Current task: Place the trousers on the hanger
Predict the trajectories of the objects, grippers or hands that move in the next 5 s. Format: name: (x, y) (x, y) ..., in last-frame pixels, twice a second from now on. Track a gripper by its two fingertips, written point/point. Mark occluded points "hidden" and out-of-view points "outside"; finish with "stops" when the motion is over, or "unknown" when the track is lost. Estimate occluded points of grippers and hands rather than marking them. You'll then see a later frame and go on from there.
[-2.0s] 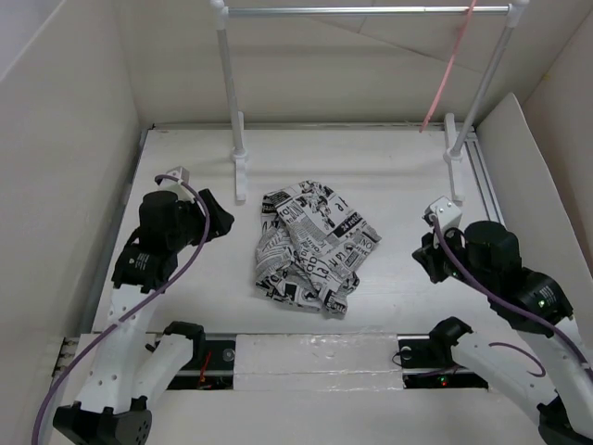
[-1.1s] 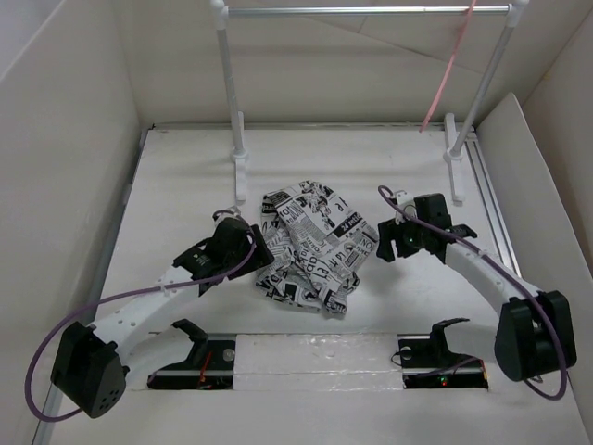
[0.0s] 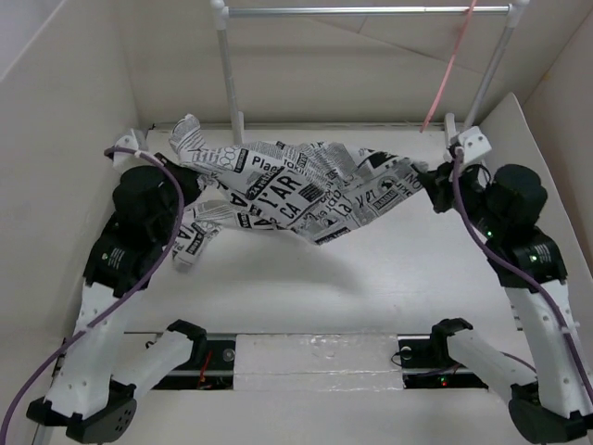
newspaper-print trousers: (289, 189) (311, 219) (301, 229) (301, 229) (302, 230) (304, 242) (315, 248) (318, 246) (324, 244) (294, 233) (294, 259)
robot's left gripper: (190, 171)/(193, 169) (227, 208)/(230, 207) (250, 234)/(253, 232) (246, 211)/(249, 210) (245, 205)/(248, 204) (182, 198)/(212, 183) (229, 262)/(245, 248) (238, 258)/(246, 250) (235, 238)/(237, 237) (151, 188)/(153, 186) (125, 235)/(152, 205)
robot's right gripper: (422, 172)/(422, 172) (427, 191)/(434, 190) (377, 258)/(377, 258) (319, 258)/(327, 248) (347, 251)/(347, 251) (397, 297)/(397, 297) (405, 271)/(405, 271) (404, 253)/(404, 253) (406, 246)/(406, 246) (385, 298)/(385, 298) (386, 310)/(395, 292)

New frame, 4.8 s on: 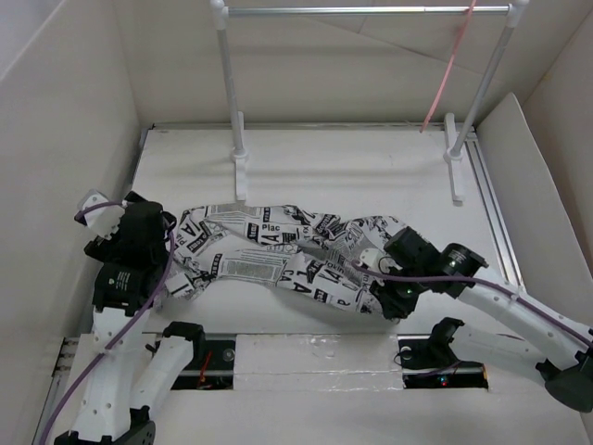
newspaper-print trousers: (287, 256) (308, 266) (310, 267) (335, 251) (347, 243) (347, 243) (347, 243) (344, 241) (340, 242) (339, 243) (335, 241)
robot's left gripper: (124, 244)/(151, 212) (187, 203)/(217, 187) (190, 213)/(214, 193) (187, 218)/(212, 198) (209, 223)/(228, 213) (245, 232)/(259, 230) (247, 236)/(250, 236) (182, 186)/(184, 185) (165, 179)/(169, 176) (174, 237)/(198, 220) (185, 222)/(188, 221)
robot's right gripper: (385, 316)/(387, 311) (416, 244)/(417, 244) (423, 249)/(436, 251) (453, 218)/(453, 218) (438, 213)/(444, 213) (409, 244)/(417, 242) (398, 252)/(405, 250) (399, 248)/(406, 246) (406, 241)/(420, 237) (402, 249)/(414, 245) (409, 245)/(425, 247)

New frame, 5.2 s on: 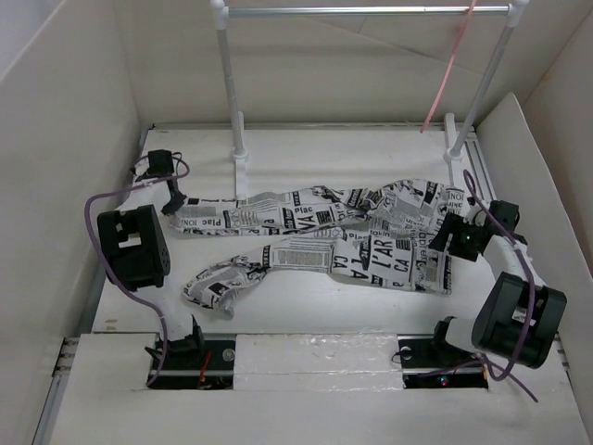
newspaper-print trousers: (332, 239) (332, 239) (347, 243) (342, 238) (341, 250) (341, 250) (341, 250) (342, 249) (349, 240) (345, 246) (342, 246)
robot's left gripper: (172, 211)/(174, 210) (159, 166)/(161, 163) (145, 163)/(147, 160) (159, 151)/(161, 148) (135, 253)/(146, 220) (149, 209)/(165, 183) (163, 230)/(176, 211) (171, 224)/(172, 222) (170, 133)/(171, 131) (166, 234)/(167, 231) (152, 243)/(161, 218)
robot's right gripper: (430, 245)/(448, 251) (435, 240)/(435, 240) (478, 248)/(480, 249) (461, 226)/(472, 231) (437, 235)/(448, 238) (410, 251)/(410, 251) (394, 255)/(400, 253) (393, 253)/(399, 251) (394, 241)/(400, 239) (405, 243)/(412, 240) (443, 216)/(460, 220)

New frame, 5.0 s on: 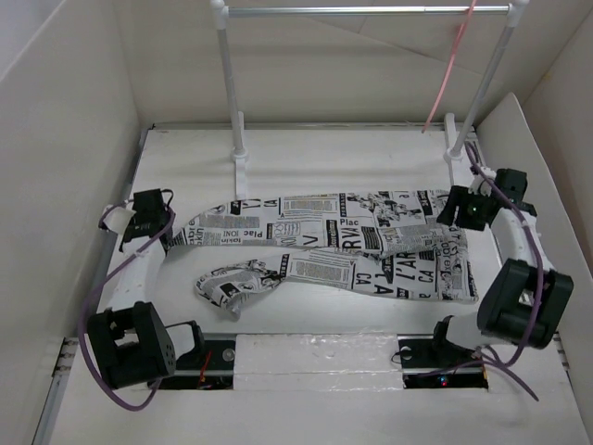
newspaper-print trousers: (342, 246) (342, 246) (344, 246) (361, 236) stops
robot's left gripper: (154, 247)/(162, 223) (152, 225)/(168, 199) (154, 234)/(174, 208) (164, 244)/(184, 221) (169, 206)/(180, 194) (247, 236)/(250, 235) (251, 267)/(267, 263) (293, 285)/(320, 285) (242, 329)/(269, 320) (246, 305)/(266, 294) (246, 282)/(258, 275)
robot's right gripper: (439, 219)/(456, 222) (448, 215)/(463, 220) (462, 211)/(462, 211) (464, 197)/(478, 203) (372, 227)/(373, 226) (350, 260)/(350, 260) (356, 270)/(360, 261) (375, 269)/(382, 259) (381, 268)/(389, 258) (374, 268)/(381, 259) (375, 268)/(382, 258)

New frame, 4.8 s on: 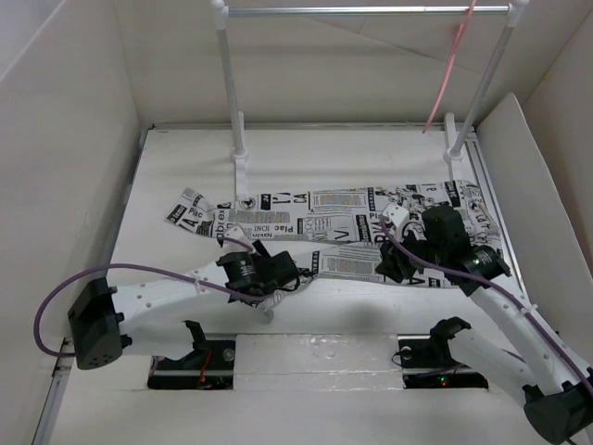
newspaper-print trousers: (361, 235) (355, 229) (345, 232) (340, 237) (341, 237) (344, 235) (352, 230) stops
robot's left gripper: (252, 279)/(268, 268) (243, 259)/(246, 258) (235, 205)/(239, 205) (202, 238)/(234, 227) (238, 205)/(265, 196) (218, 230)/(235, 215) (202, 230)/(219, 211) (194, 195)/(205, 187) (169, 151)/(177, 146) (172, 157)/(179, 152) (175, 167)/(184, 162)
robot's right gripper: (375, 269)/(382, 259) (374, 268)/(381, 258) (375, 266)/(384, 256) (402, 249)/(402, 249) (440, 257)/(458, 260) (457, 261)/(457, 261) (488, 218)/(504, 222) (386, 210)/(386, 210) (248, 321)/(251, 300) (243, 302)/(243, 302) (274, 239)/(274, 239)

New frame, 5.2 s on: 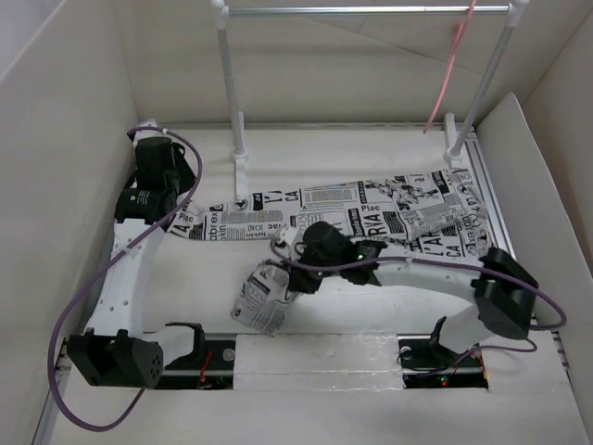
newspaper-print trousers: (356, 230) (357, 230) (357, 230) (355, 228) (353, 226) (353, 229) (352, 230) (352, 230) (352, 230) (345, 226) (336, 225)
robot's left gripper: (174, 180)/(188, 174) (169, 186)/(183, 180) (165, 183)/(179, 175) (168, 181)/(182, 174) (152, 166)/(166, 157) (154, 203)/(170, 193) (225, 234)/(242, 232) (223, 279)/(243, 277) (231, 277)/(234, 277) (178, 230)/(181, 228) (144, 202)/(146, 199)
robot's right gripper: (288, 288)/(288, 288) (281, 287)/(281, 287) (254, 316)/(247, 298) (256, 303)/(256, 303) (232, 246)/(232, 246) (250, 336)/(248, 321) (312, 259)/(314, 255) (382, 243)/(392, 233) (379, 249)/(389, 239) (385, 251)/(394, 242) (395, 251)/(405, 242)

